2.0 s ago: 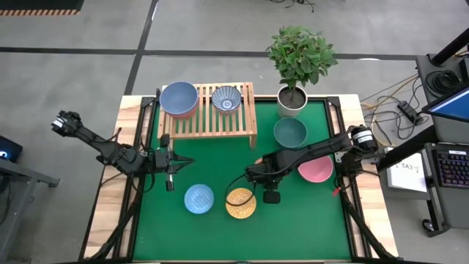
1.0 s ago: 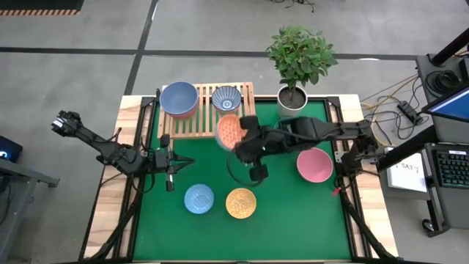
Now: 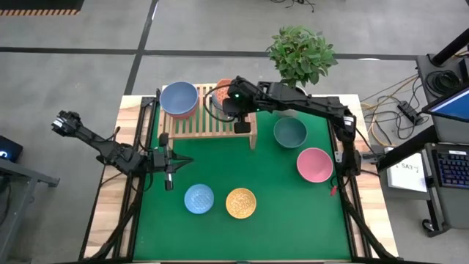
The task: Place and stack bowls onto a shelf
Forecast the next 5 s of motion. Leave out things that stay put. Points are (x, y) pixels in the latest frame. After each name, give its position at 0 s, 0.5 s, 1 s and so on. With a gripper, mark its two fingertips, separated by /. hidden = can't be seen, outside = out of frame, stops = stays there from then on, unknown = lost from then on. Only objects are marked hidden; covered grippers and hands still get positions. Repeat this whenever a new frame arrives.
robot's left gripper: (193, 159)/(193, 159) (193, 159)/(193, 159) (193, 159)/(193, 159) (193, 158)/(193, 158) (193, 158)/(193, 158) (193, 158)/(193, 158) (193, 158)/(193, 158) (195, 161)/(195, 161) (208, 169)/(208, 169) (212, 172)/(212, 172) (212, 172)/(212, 172)
robot's right gripper: (228, 108)/(228, 108) (227, 110)/(227, 107) (224, 102)/(225, 99) (211, 102)/(211, 102) (212, 96)/(212, 96) (209, 91)/(209, 91) (218, 109)/(218, 109) (250, 158)/(250, 158) (274, 153)/(274, 153) (276, 149)/(276, 148) (278, 148)/(280, 141)

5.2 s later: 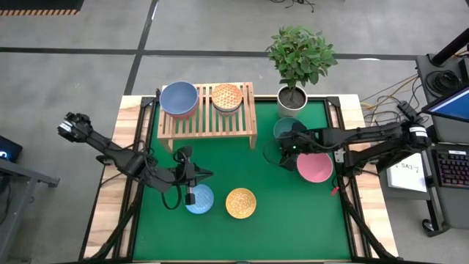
teal bowl: (290, 133) (290, 132) (285, 136) (269, 161) (255, 174) (250, 178) (249, 178) (249, 179) (244, 170) (222, 143) (196, 112)
robot's left gripper: (213, 173)/(213, 173) (215, 174)/(215, 174) (215, 174)/(215, 174) (220, 165)/(221, 171) (235, 165)/(236, 174) (239, 174)/(238, 183) (240, 173)/(238, 187) (240, 180)/(240, 184) (239, 184)/(239, 184) (225, 182)/(225, 182) (194, 125)/(194, 125)
robot's right gripper: (277, 149)/(279, 143) (278, 148)/(280, 144) (279, 147)/(279, 147) (276, 176)/(276, 176) (266, 190)/(266, 189) (263, 192)/(263, 192) (262, 191)/(262, 191) (262, 190)/(261, 190) (260, 185)/(255, 179) (270, 179)/(264, 170) (272, 178)/(266, 169)

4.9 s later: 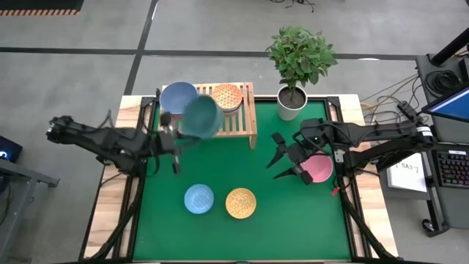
teal bowl: (201, 117) (175, 92) (175, 88) (178, 90) (180, 97) stops
robot's left gripper: (201, 138)/(201, 138) (174, 99)/(174, 99) (184, 99)/(184, 99) (188, 102)/(188, 102) (187, 101)/(189, 104) (184, 94)/(185, 96) (188, 103)/(188, 103) (177, 105)/(177, 105) (171, 105)/(171, 105) (175, 106)/(175, 106) (198, 132)/(198, 132)

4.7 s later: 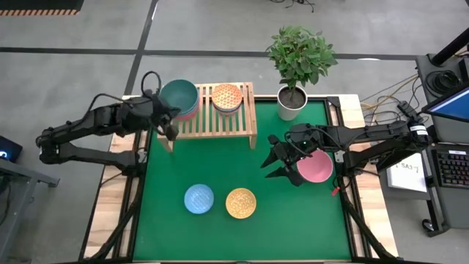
pink bowl: (315, 165) (315, 165) (315, 165) (315, 165) (309, 161) (286, 163) (267, 168) (258, 172) (258, 172) (247, 161) (236, 150)
robot's left gripper: (180, 109)/(180, 109) (203, 145)/(203, 145) (209, 154)/(209, 154) (210, 155)/(210, 155) (210, 155)/(210, 155) (215, 154)/(215, 154) (236, 168)/(236, 174) (249, 169)/(247, 178) (251, 173)/(249, 177) (249, 180)/(249, 180) (243, 183)/(243, 183)
robot's right gripper: (265, 177)/(261, 169) (275, 172)/(276, 166) (301, 172)/(306, 167) (295, 172)/(300, 167) (293, 171)/(295, 169) (284, 177)/(284, 177) (272, 180)/(272, 180) (269, 185)/(269, 184) (269, 184)/(269, 184) (267, 183)/(266, 182) (272, 179)/(266, 171)

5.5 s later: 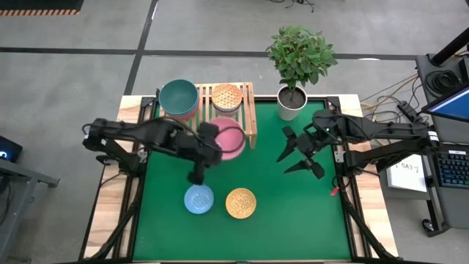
pink bowl: (226, 139) (190, 102) (181, 94) (179, 93) (178, 94) stops
robot's left gripper: (220, 158)/(220, 158) (194, 123)/(194, 123) (179, 107)/(179, 107) (185, 109)/(185, 109) (185, 106)/(186, 110) (198, 123)/(199, 127) (208, 156)/(209, 160) (214, 168)/(214, 170) (204, 168)/(204, 170) stops
robot's right gripper: (284, 172)/(278, 163) (275, 175)/(269, 166) (274, 176)/(267, 167) (273, 175)/(267, 166) (273, 175)/(267, 166) (262, 174)/(259, 166) (257, 180)/(256, 173) (249, 191)/(248, 183) (240, 194)/(240, 185) stops

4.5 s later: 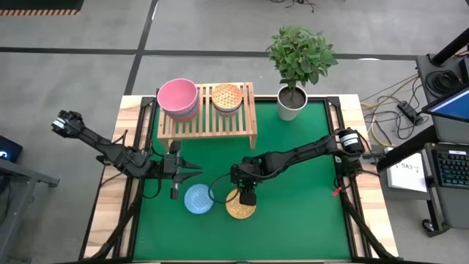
yellow patterned bowl: (240, 203) (240, 203) (237, 193) (230, 151) (223, 109) (223, 101) (225, 93) stops
robot's right gripper: (238, 191)/(238, 184) (239, 193)/(239, 186) (240, 191)/(240, 191) (230, 135)/(230, 135) (227, 98)/(227, 98) (232, 83)/(232, 82) (233, 83)/(233, 83) (233, 83)/(234, 83) (234, 84)/(236, 82) (235, 82)/(238, 79) (232, 122)/(232, 117)

